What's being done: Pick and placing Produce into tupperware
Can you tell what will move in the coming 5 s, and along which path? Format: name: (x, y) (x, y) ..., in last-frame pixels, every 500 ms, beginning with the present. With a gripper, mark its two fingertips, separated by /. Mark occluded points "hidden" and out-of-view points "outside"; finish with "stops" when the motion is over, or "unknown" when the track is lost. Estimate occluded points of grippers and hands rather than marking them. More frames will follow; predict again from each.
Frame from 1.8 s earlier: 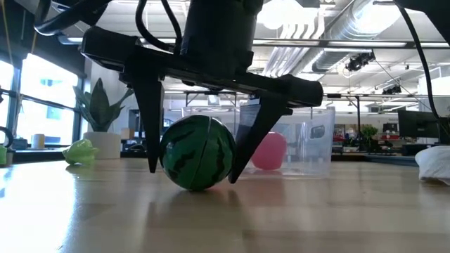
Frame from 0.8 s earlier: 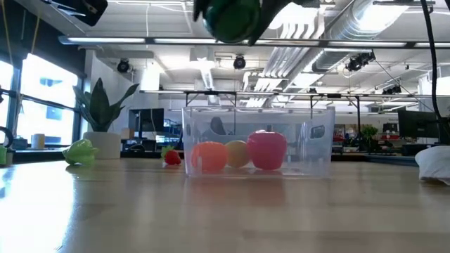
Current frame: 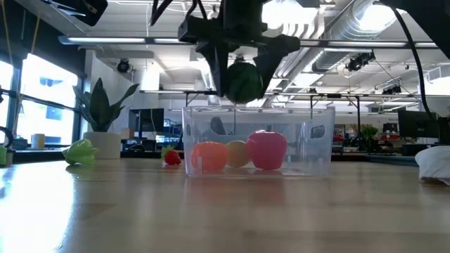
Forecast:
green toy watermelon: (243, 83) (244, 88) (245, 122) (247, 145) (243, 142) (245, 144) (248, 147) stops
red toy apple: (266, 150) (266, 150) (272, 150) (290, 150) stops
robot's right gripper: (229, 103)/(257, 105) (230, 110)/(258, 111) (229, 136)/(257, 137) (229, 160)/(258, 161) (229, 157)/(254, 158) (225, 156)/(254, 157) (226, 148)/(257, 151) (202, 73)/(228, 84) (166, 53)/(182, 66) (176, 92)/(185, 95) (177, 128)/(185, 130)

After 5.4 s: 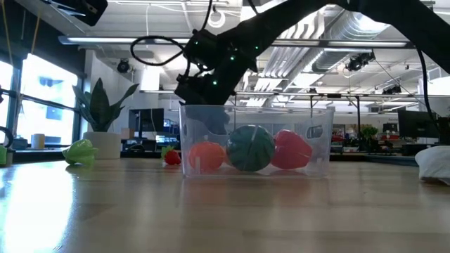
red toy strawberry: (172, 156) (172, 156) (172, 156) (172, 156) (172, 156) (172, 156) (172, 156) (172, 156) (172, 156) (173, 145) (190, 117)
robot's right gripper: (178, 138)/(186, 139) (172, 150)/(180, 152) (171, 149)/(178, 150) (170, 150)/(175, 151) (169, 156)/(173, 156) (166, 154)/(171, 154) (168, 158)/(172, 157) (164, 154)/(168, 154) (165, 154)/(168, 155) (163, 149)/(166, 149) (182, 120)/(185, 121)

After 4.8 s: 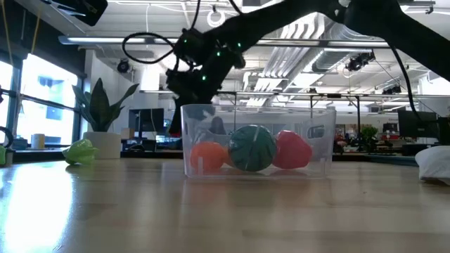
red toy strawberry: (176, 129) (209, 94) (232, 46) (253, 37) (257, 84) hidden hidden hidden hidden hidden hidden
robot's right gripper: (168, 130)/(172, 131) (202, 100)/(206, 102) (228, 55)/(232, 58) (251, 42)/(257, 47) (251, 99)/(257, 100) (246, 139)/(252, 139) (246, 140)/(252, 140) (245, 140)/(252, 140) (243, 140)/(253, 140) (239, 121)/(248, 123) (254, 26)/(256, 29)

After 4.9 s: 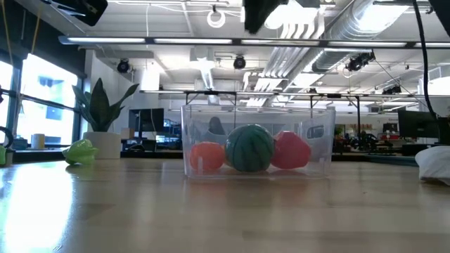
robot's left gripper: (93, 14)/(86, 9) (93, 14)/(86, 9) (93, 14)/(86, 9) (93, 14)/(86, 9) (93, 14)/(86, 9) (93, 14)/(86, 9) (93, 14)/(86, 9) (93, 14)/(86, 9) (97, 17)/(90, 15) outside outside
robot's right gripper: (249, 47)/(252, 49) (338, 2)/(338, 6) (361, 12)/(356, 20) (368, 2)/(364, 9) (378, 32)/(371, 38) (371, 26)/(364, 32) (360, 40)/(354, 43) stops

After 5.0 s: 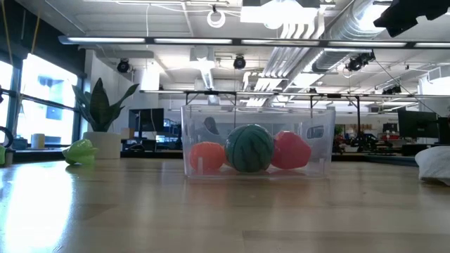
robot's left gripper: outside outside (121, 10)/(123, 7) (84, 68)/(88, 68) (70, 109)/(75, 109) (75, 112)/(85, 112) (78, 113)/(99, 114) (76, 125)/(96, 128) (79, 141)/(105, 143) (73, 139)/(99, 143) (70, 143)/(96, 148)

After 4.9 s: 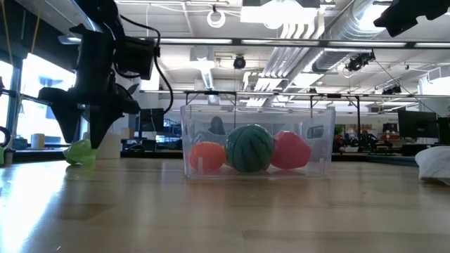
light green toy vegetable: (80, 153) (83, 153) (85, 153) (85, 153) (85, 153) (84, 153) (83, 152) (83, 152) (118, 110) (162, 59) (206, 7)
robot's left gripper: (70, 140)/(97, 145) (69, 151)/(96, 157) (79, 153)/(104, 159) (80, 153)/(105, 159) (83, 154)/(101, 158) (82, 153)/(102, 158) (82, 153)/(103, 158) (84, 154)/(101, 158) (86, 154)/(100, 158) (138, 125)/(146, 126) (211, 25)/(215, 19)

